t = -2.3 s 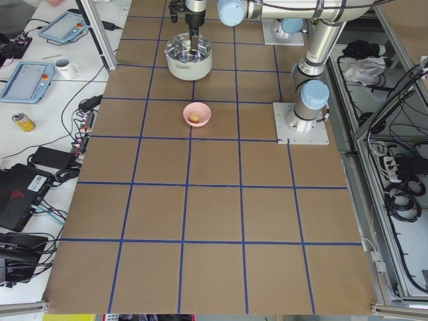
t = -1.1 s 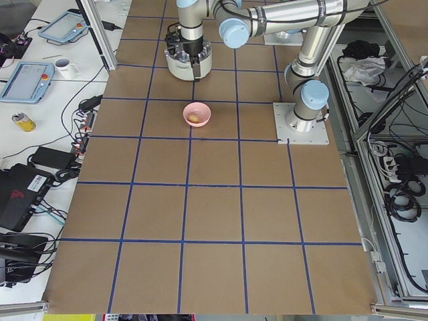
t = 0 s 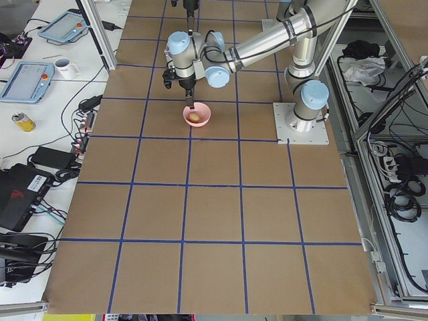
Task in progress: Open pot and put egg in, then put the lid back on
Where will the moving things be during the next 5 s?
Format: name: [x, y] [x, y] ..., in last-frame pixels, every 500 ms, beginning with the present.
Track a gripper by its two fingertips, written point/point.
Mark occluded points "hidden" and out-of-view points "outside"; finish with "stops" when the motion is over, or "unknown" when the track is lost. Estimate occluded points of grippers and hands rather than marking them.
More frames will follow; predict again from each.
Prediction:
glass pot lid: [188, 46] [188, 46] [188, 46] [188, 45] [190, 34] [193, 15] [194, 8] [195, 4] [196, 1] stops
robot's left gripper: [193, 108]/[192, 94] [194, 117]/[194, 104] [196, 120]/[196, 107] [199, 121]/[198, 109] [200, 122]/[200, 110] [199, 122]/[199, 110] [198, 123]/[197, 111] [199, 125]/[199, 113] [199, 125]/[199, 114] stops
robot's right gripper: [191, 35]/[191, 26] [189, 44]/[189, 34] [189, 46]/[189, 37] [189, 45]/[189, 39] [191, 34]/[191, 29] [194, 11]/[194, 6] outside outside stops

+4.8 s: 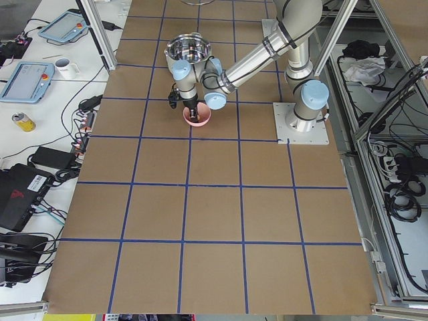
brown egg: [193, 118] [193, 118] [193, 116] [190, 94] [187, 72] [186, 62] [184, 52] [183, 51] [183, 54] stops
robot's left gripper: [197, 123]/[197, 116] [197, 122]/[197, 116] [197, 121]/[197, 114] [196, 113]/[195, 107] [190, 80]/[190, 73] [189, 54]/[188, 47] [189, 54]/[188, 47] [187, 56]/[187, 50] [188, 59]/[187, 53] stops

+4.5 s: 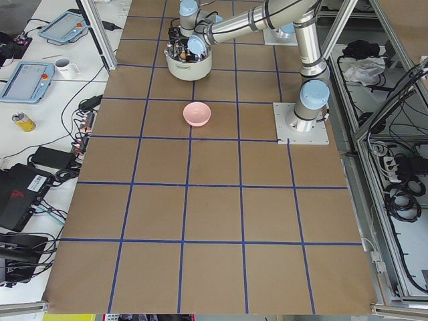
glass pot lid: [197, 0] [197, 0] [197, 0] [197, 0] [197, 0] [197, 0] [197, 4] [196, 11] [195, 23] [193, 33] [192, 39]
robot's left gripper: [188, 61]/[187, 55] [188, 62]/[188, 56] [190, 62]/[189, 56] [190, 61]/[188, 48] [186, 51]/[184, 37] [183, 43]/[182, 29] [189, 46]/[187, 32] [199, 47]/[197, 34] [197, 49]/[197, 36] [199, 51]/[197, 38] [198, 52]/[196, 39]
robot's right gripper: outside outside outside outside outside outside outside [197, 4]/outside [196, 19]/[196, 13] [193, 30]/[193, 25] [190, 38]/[191, 33]

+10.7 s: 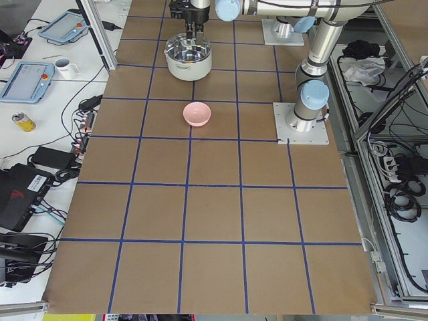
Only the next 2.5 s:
robot's right gripper: [189, 45]/[189, 39] [189, 45]/[189, 40] [190, 41]/[189, 31] [193, 11]/[193, 2] outside outside

